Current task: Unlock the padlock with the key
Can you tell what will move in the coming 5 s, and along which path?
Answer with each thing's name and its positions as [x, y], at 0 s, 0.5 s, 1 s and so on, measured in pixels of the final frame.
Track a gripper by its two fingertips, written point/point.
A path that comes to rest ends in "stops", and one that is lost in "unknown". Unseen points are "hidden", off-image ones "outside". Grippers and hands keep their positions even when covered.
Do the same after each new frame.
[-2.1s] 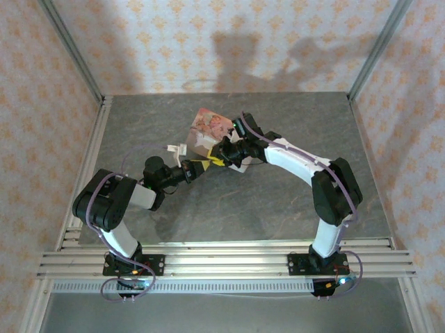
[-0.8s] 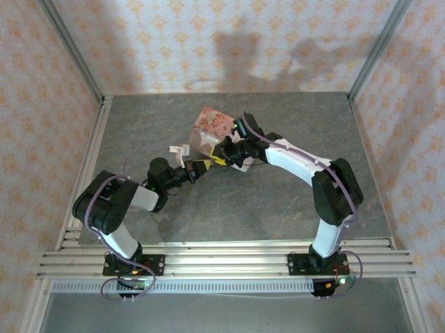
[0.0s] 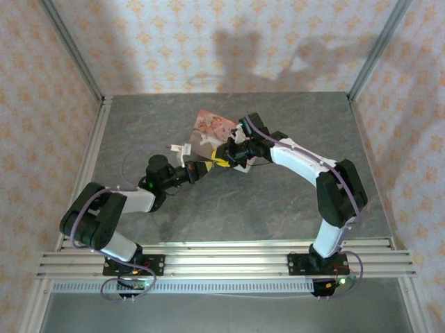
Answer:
pink illustrated box: [226, 141] [223, 142] [223, 140] [233, 147] [235, 149] [233, 145] stops
small blue padlock: [217, 161] [214, 161] [213, 159] [222, 171] [224, 172] [220, 162] stops
small metal key: [214, 162] [211, 162] [211, 161] [220, 173] [221, 173] [217, 162] stops
robot's left gripper: [212, 164]/[212, 164] [209, 162]/[209, 162] [209, 160]/[209, 160] [219, 172]/[219, 172] [221, 175]/[221, 175] [216, 162]/[216, 162] [219, 160]/[219, 160] [217, 159]/[222, 161] [207, 151]/[213, 153] [212, 159]/[215, 161] [213, 162]/[216, 163]
robot's right gripper: [214, 160]/[216, 162] [210, 160]/[212, 162] [210, 159]/[212, 161] [219, 169]/[222, 171] [222, 172]/[225, 174] [216, 160]/[218, 163] [218, 159]/[221, 161] stops

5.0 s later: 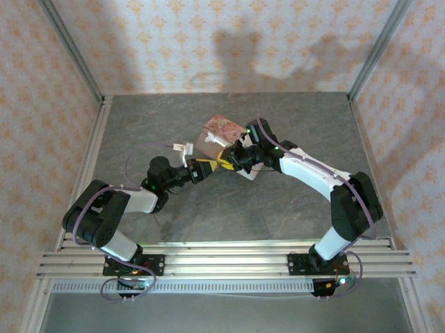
small metal key: [218, 162] [218, 162] [220, 162] [220, 162] [220, 163] [219, 163] [219, 162] [221, 161] [220, 165] [218, 167] [217, 174]
robot's left gripper: [213, 162]/[216, 163] [215, 163]/[217, 164] [219, 163]/[219, 163] [218, 163]/[221, 164] [217, 164]/[219, 165] [217, 164]/[217, 164] [217, 164]/[217, 164] [220, 161]/[220, 161] [220, 165]/[220, 165] [220, 167]/[220, 167] [216, 176]/[216, 176]
robot's right gripper: [220, 160]/[222, 163] [220, 160]/[222, 163] [220, 161]/[222, 163] [220, 160]/[222, 163] [221, 160]/[223, 163] [221, 160]/[223, 163] [220, 160]/[222, 162] [222, 158]/[224, 161] [221, 161]/[223, 164] [219, 166]/[221, 167] [219, 174]/[221, 175]

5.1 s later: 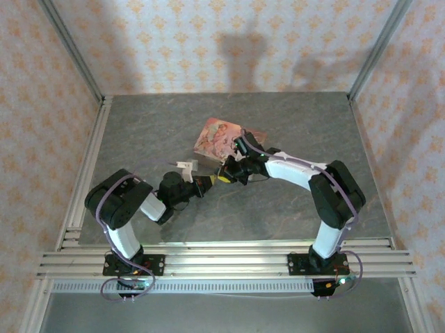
robot's left gripper: [213, 177]/[213, 177] [211, 175]/[211, 175] [213, 174]/[213, 174] [214, 174]/[214, 174] [214, 174]/[214, 174] [214, 174]/[214, 174] [217, 173]/[217, 173] [219, 169]/[219, 169] [221, 170]/[221, 170] [224, 178]/[224, 178] [212, 174]/[220, 177]
robot's right gripper: [220, 177]/[220, 178] [225, 178]/[229, 180] [223, 172]/[232, 180] [219, 162]/[227, 170] [218, 166]/[226, 172] [220, 166]/[223, 168] [221, 165]/[223, 167] [223, 163]/[225, 165] [225, 163]/[227, 165] [227, 170]/[229, 172] [227, 170]/[228, 172]

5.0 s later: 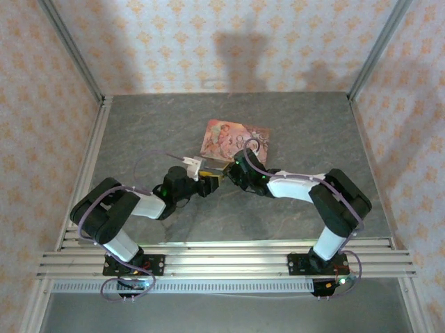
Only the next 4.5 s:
robot's left gripper: [212, 174]/[220, 177] [216, 177]/[220, 176] [221, 178]/[224, 177] [222, 177]/[222, 177] [222, 172]/[222, 172] [225, 179]/[225, 179] stops
robot's right gripper: [227, 170]/[228, 172] [227, 170]/[229, 172] [227, 170]/[229, 172] [226, 170]/[228, 172] [225, 168]/[226, 170] [226, 173]/[228, 174] [228, 175]/[230, 177] [223, 176]/[231, 183] [227, 175]/[236, 182] [226, 175]/[230, 178]

